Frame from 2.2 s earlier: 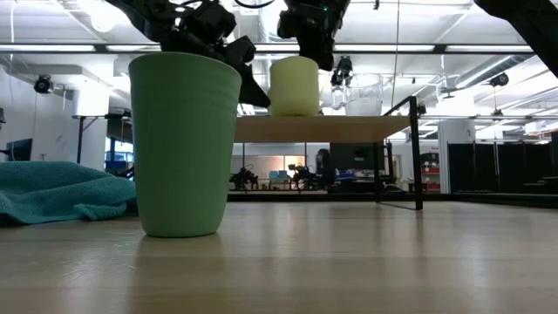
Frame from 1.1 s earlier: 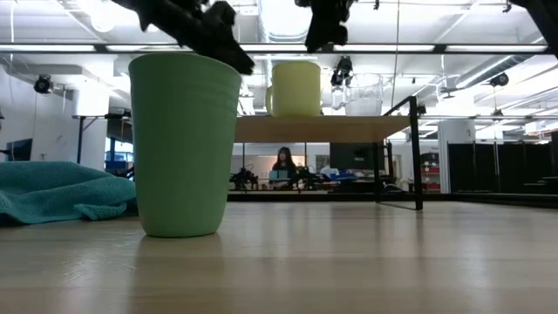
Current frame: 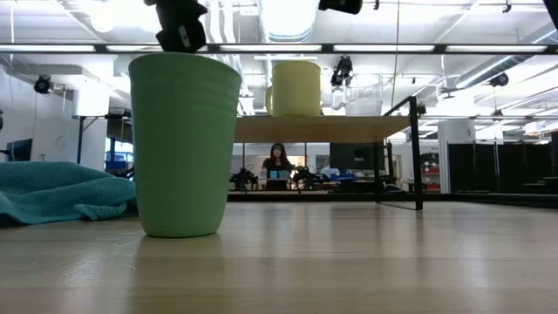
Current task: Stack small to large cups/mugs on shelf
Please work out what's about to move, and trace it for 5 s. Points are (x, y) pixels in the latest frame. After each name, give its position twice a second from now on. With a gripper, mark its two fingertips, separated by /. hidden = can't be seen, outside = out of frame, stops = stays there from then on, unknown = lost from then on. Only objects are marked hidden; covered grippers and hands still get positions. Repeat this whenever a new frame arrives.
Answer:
green plastic cup: (184, 142) (184, 142) (184, 142) (184, 136) (184, 103) (184, 71) (188, 46) (206, 48) (216, 55) (215, 70) (216, 80)
robot's left gripper: (196, 3)/outside (184, 48)/(179, 26) (198, 90)/(195, 74) (190, 103)/(187, 86) (187, 101)/(185, 84) (187, 94)/(187, 93) (188, 17)/(188, 17) (207, 2)/(207, 2) (211, 45)/(211, 45) (203, 63)/(203, 63) (214, 73)/(214, 73)
robot's right gripper: outside/(324, 8) outside outside outside outside outside outside outside outside outside outside

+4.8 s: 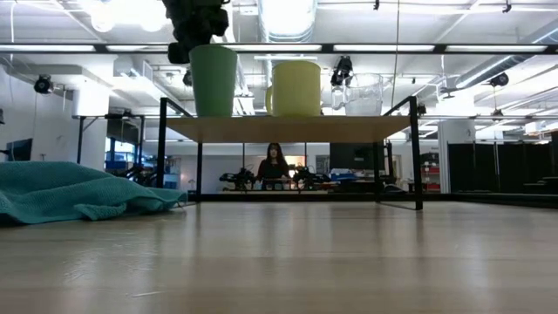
robot's left gripper: (210, 70)/(210, 70) (216, 73)/(216, 72) (217, 68)/(218, 66) (216, 12)/(217, 9) outside outside outside (98, 7)/(96, 1) (111, 37)/(110, 32) (124, 38)/(122, 33) (136, 60)/(134, 54)
robot's right gripper: outside outside outside outside outside outside outside outside (428, 18)/(424, 25) (433, 36)/(428, 42) (433, 42)/(429, 49)

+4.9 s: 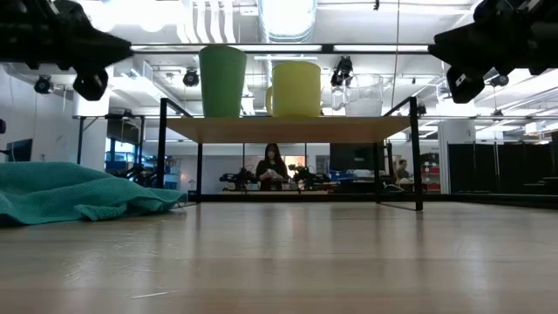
robot's left gripper: (133, 53)/(131, 48) (143, 78)/(141, 73) (146, 89)/(144, 84) (149, 99)/(148, 94) stops
robot's right gripper: (433, 42)/(429, 48) (434, 49)/(429, 55) (434, 49)/(429, 55) (433, 49)/(429, 55) (433, 49)/(429, 56) (433, 49)/(429, 56) (433, 49)/(429, 56) (434, 50)/(429, 56) (447, 85)/(442, 90) (452, 69)/(447, 74) (452, 70)/(447, 75)

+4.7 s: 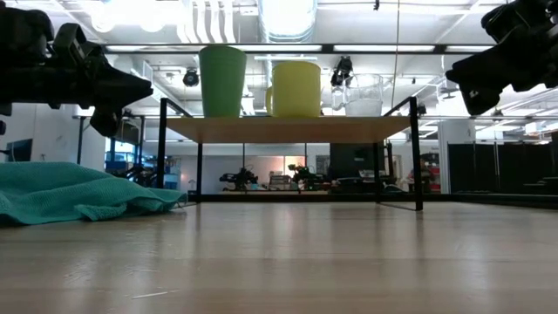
robot's right gripper: (452, 70)/(447, 75) (452, 70)/(447, 75) (452, 70)/(447, 75) (452, 70)/(447, 75) (452, 70)/(447, 75) (452, 70)/(447, 75) (453, 65)/(448, 70) (458, 41)/(453, 47) (458, 55)/(453, 57) (458, 64)/(452, 66) (457, 64)/(452, 67)

